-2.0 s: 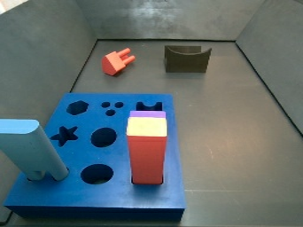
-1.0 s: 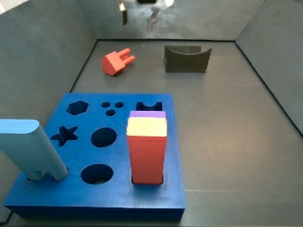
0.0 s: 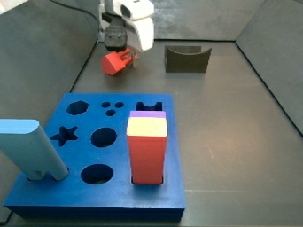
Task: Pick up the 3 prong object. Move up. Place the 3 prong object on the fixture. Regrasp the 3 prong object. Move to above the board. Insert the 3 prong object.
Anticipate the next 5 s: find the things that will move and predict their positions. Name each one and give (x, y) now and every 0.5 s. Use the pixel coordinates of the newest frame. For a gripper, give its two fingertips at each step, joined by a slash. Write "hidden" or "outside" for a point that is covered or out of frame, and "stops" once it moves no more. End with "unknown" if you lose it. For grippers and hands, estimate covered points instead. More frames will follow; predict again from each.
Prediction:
red three-prong object: (116, 62) (114, 60) (114, 58) (115, 57) (114, 48) (112, 33) (114, 21) (119, 11) (124, 0) (147, 0) (164, 0)
gripper: (136, 66)/(120, 56) (132, 65)/(125, 61) (132, 64)/(125, 60) (134, 64)/(127, 60) (133, 54)/(126, 50) (133, 41)/(126, 37) (132, 23)/(124, 20) (131, 4)/(122, 0) (145, 1)/outside (159, 0)/(146, 0) outside/(157, 1)

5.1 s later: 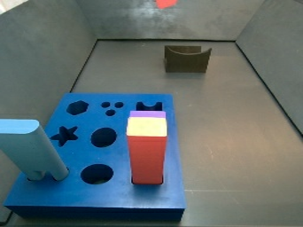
red three-prong object: (167, 0) (174, 0) (182, 0) (190, 0) (191, 20) (192, 40) (192, 44) stops
gripper: (173, 0)/(159, 1) (182, 2)/(168, 3) (191, 3)/(177, 3) (195, 13)/(182, 13) (194, 38)/(181, 38) (198, 55)/(176, 55) (204, 41)/(176, 42) (208, 19)/(179, 20) (215, 1)/(181, 0) stops

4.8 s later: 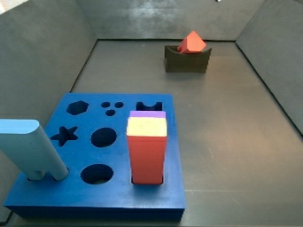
red three-prong object: (192, 44) (192, 44) (192, 44) (192, 44) (192, 44) (192, 44) (192, 44) (191, 44) (190, 44) (193, 41) (204, 18)
gripper: (216, 2)/outside (215, 0)/outside outside outside outside (206, 7)/(175, 7) (203, 29)/(174, 30) (200, 48)/(172, 49) (200, 50)/(173, 51) (198, 45)/(185, 45) (211, 20)/(197, 19)

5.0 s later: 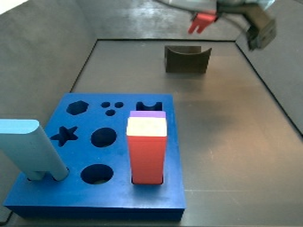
red three-prong object: (204, 18) (212, 0) hidden hidden hidden (150, 0) (144, 0) (140, 0) (128, 0) (117, 0) (115, 16)
gripper: (211, 20)/(197, 19) outside outside outside outside outside outside outside outside outside (129, 7)/outside

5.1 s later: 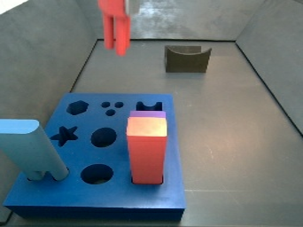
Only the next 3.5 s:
red three-prong object: (115, 19) (117, 28) (117, 41) (114, 58) (113, 77) (112, 90) (115, 94) (117, 96)
gripper: (128, 11)/(112, 4) (129, 29)/(116, 21) (127, 42)/(116, 34) (115, 60)/(108, 51) (114, 87)/(109, 76) (113, 100)/(108, 88) (117, 102)/(113, 91) (118, 106)/(114, 94)

